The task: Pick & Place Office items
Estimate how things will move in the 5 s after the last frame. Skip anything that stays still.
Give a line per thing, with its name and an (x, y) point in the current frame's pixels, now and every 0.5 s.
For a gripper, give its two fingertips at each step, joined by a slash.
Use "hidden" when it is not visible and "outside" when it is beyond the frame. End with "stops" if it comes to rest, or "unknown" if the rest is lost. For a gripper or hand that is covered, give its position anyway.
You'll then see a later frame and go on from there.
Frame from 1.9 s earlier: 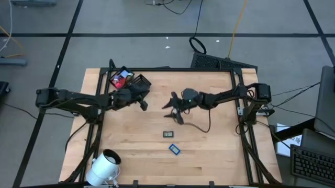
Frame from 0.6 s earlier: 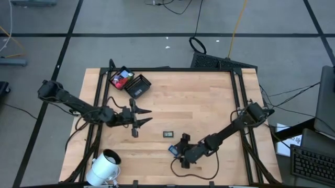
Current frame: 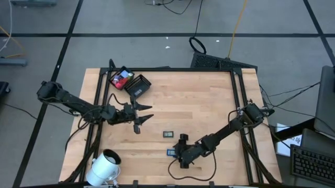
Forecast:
small blue box with label: (172, 152) (174, 145) (175, 130) (174, 121) (171, 121) stops
robot's left gripper: (152, 107)/(153, 114) (153, 109)/(154, 116) (154, 112)/(155, 118) (162, 119)/(163, 123) (168, 121)/(169, 128) (170, 119)/(171, 125) (170, 120)/(171, 125) stops
robot's right gripper: (174, 153)/(175, 145) (176, 151)/(176, 146) (178, 123)/(179, 118) (174, 122)/(174, 118) stops

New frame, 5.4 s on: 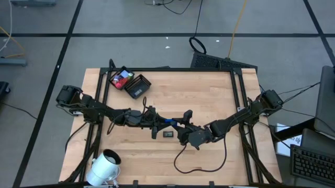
small blue box with label: (171, 121) (170, 119) (169, 116) (157, 105) (142, 92) (133, 85) (136, 88) (139, 89) stops
robot's left gripper: (170, 121)/(171, 125) (171, 121)/(171, 123) (170, 118)/(170, 119) (148, 99)/(149, 100) (133, 88)/(134, 89) (132, 87)/(134, 88) (132, 87)/(136, 88) (135, 86)/(141, 89) (143, 91)/(146, 94) (145, 94)/(147, 98) (145, 94)/(147, 98)
robot's right gripper: (172, 124)/(173, 119) (172, 124)/(173, 118) (176, 129)/(178, 118) (183, 129)/(185, 118) (182, 126)/(185, 116) (182, 125)/(185, 115) (182, 126)/(184, 115) (181, 130)/(183, 119) (174, 142)/(174, 132) (171, 140)/(172, 129) (171, 140)/(171, 131)

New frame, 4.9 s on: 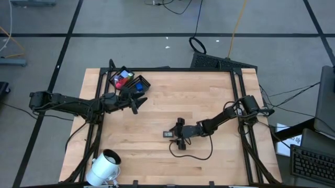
small black box with label: (168, 134) (167, 135) (167, 136) (171, 125) (173, 114) stops
robot's left gripper: (145, 94)/(147, 98) (145, 94)/(148, 98) (145, 94)/(148, 98) (147, 98)/(148, 103) (148, 107)/(149, 110) (157, 110)/(158, 115) (167, 112)/(169, 117) (172, 114)/(173, 119) (172, 114)/(173, 119) (172, 114)/(173, 118) (172, 113)/(173, 115)
robot's right gripper: (171, 140)/(171, 131) (171, 139)/(171, 132) (171, 138)/(171, 133) (173, 129)/(173, 123) (175, 117)/(176, 112) stops

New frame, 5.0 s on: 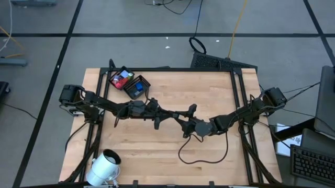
small black box with label: (174, 114) (174, 112) (171, 106) (154, 94) (135, 85) (135, 87) (135, 88) (138, 90) stops
robot's left gripper: (172, 113)/(173, 115) (172, 110)/(173, 111) (170, 104)/(171, 106) (151, 91)/(152, 93) (133, 85)/(135, 86) (134, 86)/(136, 87) (134, 86)/(137, 87) (141, 98)/(142, 101) (128, 105)/(127, 108) (130, 108)/(130, 112) (132, 109)/(131, 113)
robot's right gripper: (175, 119)/(176, 113) (175, 120)/(178, 111) (182, 123)/(185, 113) (183, 123)/(186, 113) (182, 123)/(185, 113) (182, 122)/(185, 112) (182, 122)/(185, 112) (192, 126)/(194, 114) (206, 127)/(206, 117) (213, 123)/(211, 113) (216, 128)/(213, 118)

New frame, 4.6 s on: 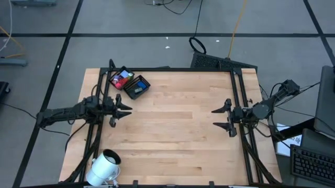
robot's right gripper: (213, 123)/(212, 113) (216, 128)/(213, 117) (214, 126)/(212, 116) (215, 129)/(212, 119) stops

